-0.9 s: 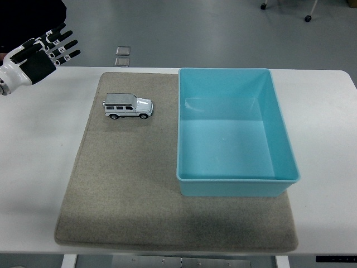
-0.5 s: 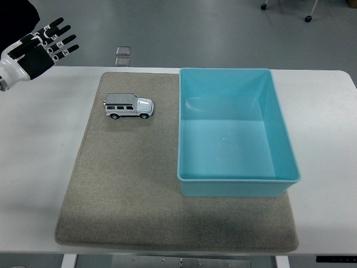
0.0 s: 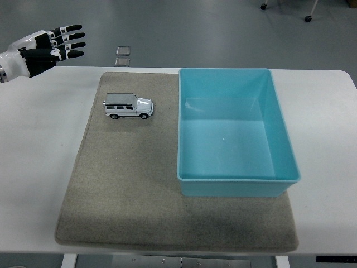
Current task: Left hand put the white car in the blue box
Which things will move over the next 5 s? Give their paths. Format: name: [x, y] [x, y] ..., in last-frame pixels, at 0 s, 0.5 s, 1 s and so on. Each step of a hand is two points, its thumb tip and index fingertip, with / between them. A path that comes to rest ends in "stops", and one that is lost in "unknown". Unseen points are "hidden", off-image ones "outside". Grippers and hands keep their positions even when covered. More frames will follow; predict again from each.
white toy car: [128, 106] [128, 106] [128, 106] [128, 106] [126, 107] [127, 74] [183, 74] [209, 96] [219, 119] [218, 131] [218, 131]
five-fingered robot hand: [62, 56]/[81, 27] [104, 91]/[116, 48] [119, 115]/[134, 73] [122, 121]/[138, 86] [124, 117]/[136, 95] [125, 83]/[139, 64] [176, 84]/[197, 64] [202, 106]/[223, 88] [211, 119]/[238, 91] [200, 88]/[223, 36] [144, 34]/[150, 1]

